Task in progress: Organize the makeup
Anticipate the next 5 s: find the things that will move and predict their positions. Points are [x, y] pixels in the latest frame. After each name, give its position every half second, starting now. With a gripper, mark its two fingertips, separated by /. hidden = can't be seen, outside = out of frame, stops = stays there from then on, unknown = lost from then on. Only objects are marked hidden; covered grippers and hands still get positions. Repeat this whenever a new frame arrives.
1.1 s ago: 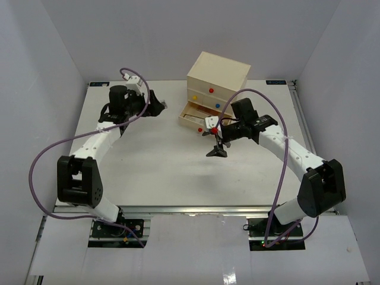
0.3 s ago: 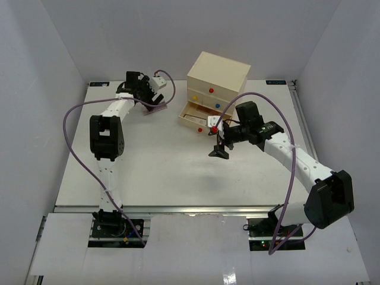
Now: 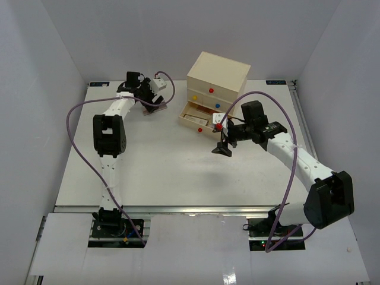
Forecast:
slim pink-brown eyeshadow palette: [155, 109] [156, 109] [157, 109] [158, 103] [173, 103] [194, 108] [205, 105] [207, 109] [203, 113] stops
robot's left gripper: [150, 95]/[159, 107] [152, 102]/[159, 112] [152, 106]/[157, 112] [152, 107]/[159, 112] [162, 112]/[167, 109] [193, 116]/[195, 109] [205, 107]/[207, 99] [204, 111]/[209, 98] [201, 112]/[206, 100] [181, 112]/[192, 108] [182, 143]/[189, 142]
robot's right gripper: [211, 151]/[212, 132] [211, 152]/[212, 133] [211, 153]/[212, 134] [216, 148]/[219, 129] [222, 140]/[228, 121] [227, 137]/[235, 119] [229, 137]/[236, 118] [229, 137]/[236, 118] [229, 137]/[236, 119] [227, 138]/[233, 119] [218, 94]/[227, 74]

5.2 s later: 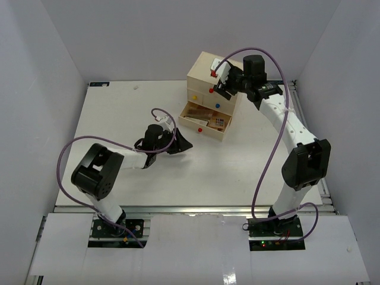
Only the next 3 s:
wide cream drawer with red knob: [205, 121] [206, 119] [208, 115] [211, 109] [214, 104] stops
robot's left gripper: [186, 146]/[192, 145] [192, 134]/[197, 132] [196, 126]/[199, 124] [201, 116]/[204, 114] [200, 116]/[205, 113] [182, 120]/[194, 115] [168, 103]/[183, 112]
robot's right gripper: [217, 90]/[223, 75] [222, 92]/[225, 84] [222, 89]/[224, 84] [222, 89]/[223, 84] [220, 93]/[225, 81] [229, 87]/[243, 71] [231, 124]/[247, 111]

